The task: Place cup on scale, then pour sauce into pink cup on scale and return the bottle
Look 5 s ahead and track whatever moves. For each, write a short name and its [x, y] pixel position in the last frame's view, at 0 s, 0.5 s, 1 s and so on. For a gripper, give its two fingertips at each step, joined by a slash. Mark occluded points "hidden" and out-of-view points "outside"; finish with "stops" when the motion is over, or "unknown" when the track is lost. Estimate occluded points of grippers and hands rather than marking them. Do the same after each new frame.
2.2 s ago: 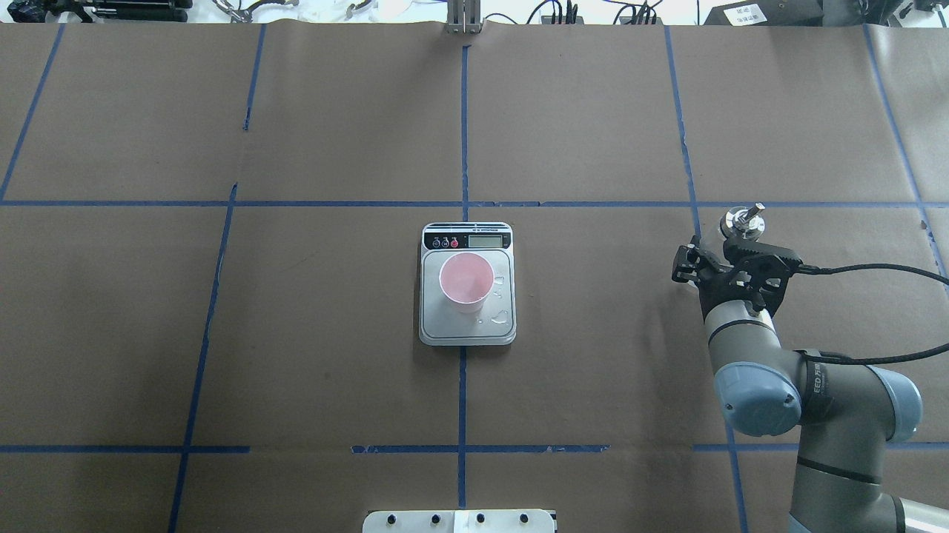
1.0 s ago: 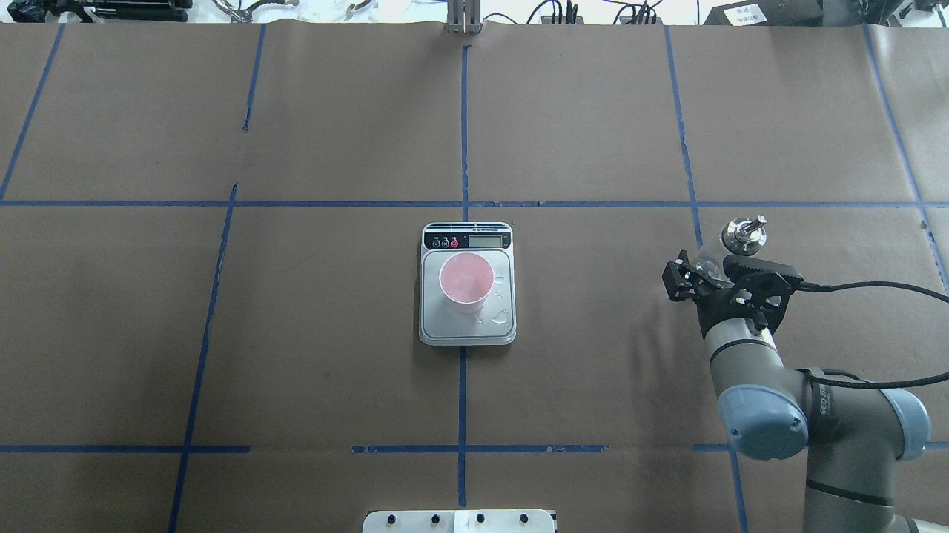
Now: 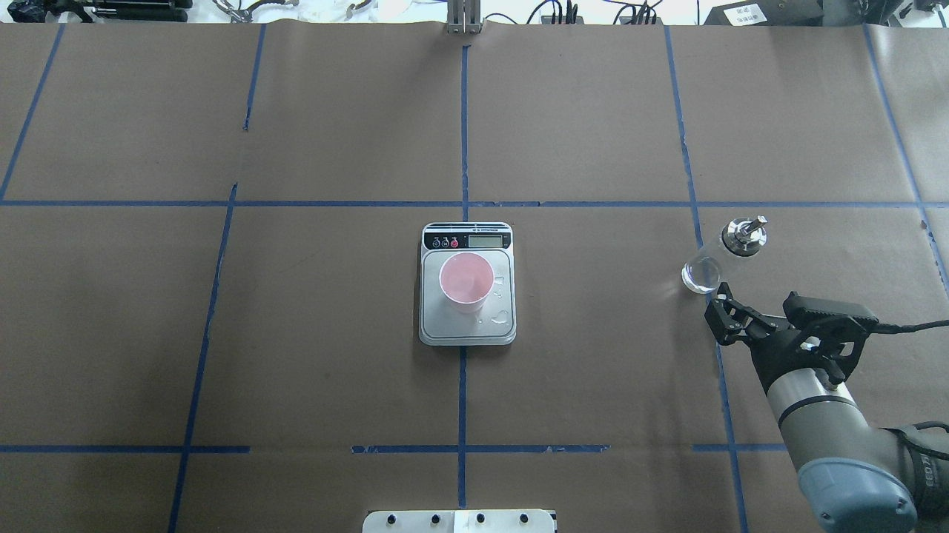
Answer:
robot's right gripper: [724, 287]/[787, 295] [752, 267]/[828, 275] [773, 217]/[856, 220] [846, 142]/[936, 133] [932, 149]/outside outside outside outside outside outside outside

